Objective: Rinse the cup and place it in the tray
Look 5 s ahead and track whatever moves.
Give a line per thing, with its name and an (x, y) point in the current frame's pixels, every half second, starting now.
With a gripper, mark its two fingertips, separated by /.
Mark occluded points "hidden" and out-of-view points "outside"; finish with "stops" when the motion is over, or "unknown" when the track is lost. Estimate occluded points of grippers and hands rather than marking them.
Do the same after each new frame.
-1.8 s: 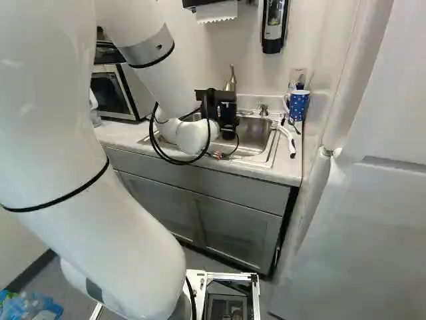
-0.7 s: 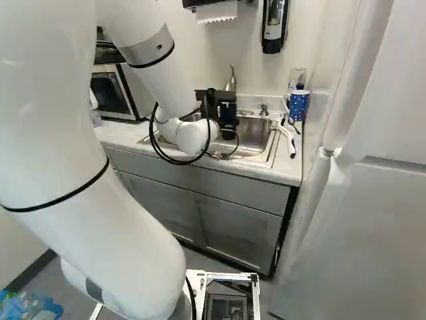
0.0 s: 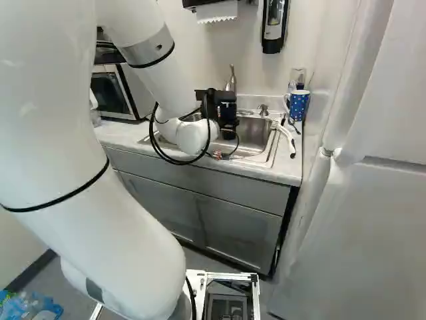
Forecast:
dark blue cup: (228, 121) (228, 121) (228, 121) (228, 121) (226, 121) (218, 119) (208, 115) (198, 111) (192, 104) (186, 98) (183, 94)
black robot gripper: (219, 118)/(237, 119) (219, 118)/(237, 119) (219, 118)/(237, 119) (219, 118)/(237, 119) (217, 118)/(235, 119) (209, 116)/(227, 118) (199, 113)/(217, 114) (189, 108)/(207, 109) (184, 102)/(201, 103) (178, 96)/(196, 96) (175, 91)/(192, 94)

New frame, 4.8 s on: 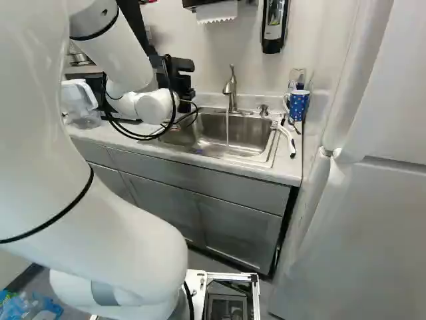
dark blue cup: (183, 94) (182, 93) (182, 92) (181, 90) stops
black robot gripper: (175, 92)/(192, 93) (175, 89)/(191, 95) (175, 86)/(190, 97) (177, 83)/(188, 97) (179, 80)/(185, 97) (181, 79)/(183, 96) (182, 78)/(180, 95) (184, 78)/(177, 94) (184, 79)/(176, 94) (184, 78)/(177, 94) (183, 78)/(180, 95)

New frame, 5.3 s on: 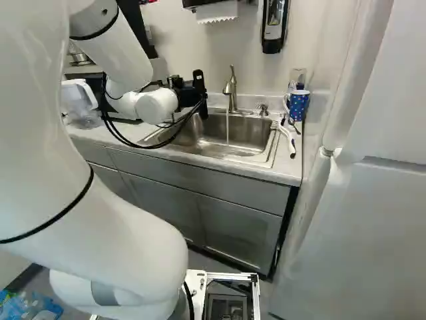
dark blue cup: (180, 88) (181, 89) (181, 90) (181, 91) (182, 92) (183, 93) (183, 93) (180, 92) (176, 91) (172, 91) (172, 94)
black robot gripper: (182, 79)/(182, 96) (180, 80)/(184, 96) (178, 82)/(187, 97) (176, 85)/(189, 97) (175, 88)/(191, 95) (175, 91)/(193, 93) (175, 93)/(192, 90) (172, 92)/(189, 88) (168, 90)/(184, 87) (166, 89)/(181, 87) (165, 93)/(181, 91)

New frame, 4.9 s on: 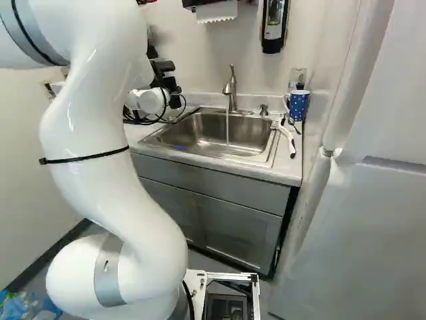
dark blue cup: (172, 93) (173, 99) (174, 102) stops
black robot gripper: (165, 91)/(180, 89) (166, 97)/(181, 96) (167, 101)/(182, 99) (163, 98)/(186, 97) (160, 93)/(187, 92) (158, 88)/(186, 87) (160, 83)/(188, 82) (167, 79)/(195, 78) (176, 71)/(204, 70) (184, 63)/(212, 63) (192, 61)/(219, 61)

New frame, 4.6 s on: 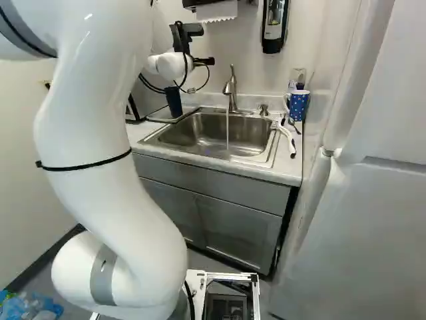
black robot gripper: (186, 61)/(214, 61) (193, 60)/(220, 60) (200, 59)/(227, 59) (206, 60)/(232, 60) (206, 63)/(233, 64) (206, 63)/(234, 65) (207, 66)/(237, 67) (207, 77)/(238, 78) (204, 91)/(236, 93) (200, 106)/(233, 109) (201, 104)/(234, 107)

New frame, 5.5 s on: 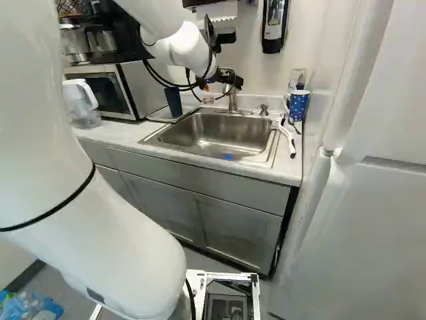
black robot gripper: (206, 89)/(240, 91) (210, 73)/(242, 74) (209, 61)/(240, 61) (208, 61)/(237, 62) (206, 62)/(234, 63) (206, 63)/(233, 64) (207, 64)/(235, 64) (209, 70)/(238, 71) (209, 87)/(241, 88) (208, 105)/(240, 106) (206, 115)/(238, 116)

